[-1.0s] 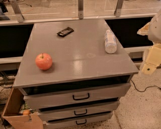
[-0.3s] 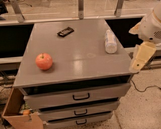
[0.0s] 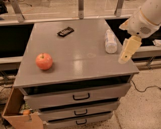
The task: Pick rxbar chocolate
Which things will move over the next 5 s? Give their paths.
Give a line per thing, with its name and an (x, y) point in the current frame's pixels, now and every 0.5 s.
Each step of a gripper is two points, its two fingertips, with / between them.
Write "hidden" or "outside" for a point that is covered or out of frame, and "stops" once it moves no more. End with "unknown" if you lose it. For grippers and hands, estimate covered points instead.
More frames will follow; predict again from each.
robot gripper with yellow fingers: (122, 62)/(120, 27) (108, 52)/(110, 21) (99, 49)/(103, 20) (91, 50)/(98, 22) (84, 52)/(92, 25) (72, 46)/(83, 22) (60, 41)/(73, 19) (57, 38)/(70, 20) (56, 37)/(69, 20) (56, 37)/(70, 22) (57, 37)/(68, 25)

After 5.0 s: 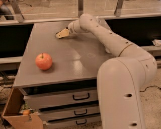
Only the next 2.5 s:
black rxbar chocolate bar: (64, 32) (63, 32) (63, 32) (63, 32) (63, 32) (69, 24)
robot gripper with yellow fingers: (57, 37)/(68, 25) (57, 36)/(63, 29) (58, 36)/(61, 31) (58, 36)/(61, 31) (58, 36)/(61, 31) (64, 29)/(67, 23)

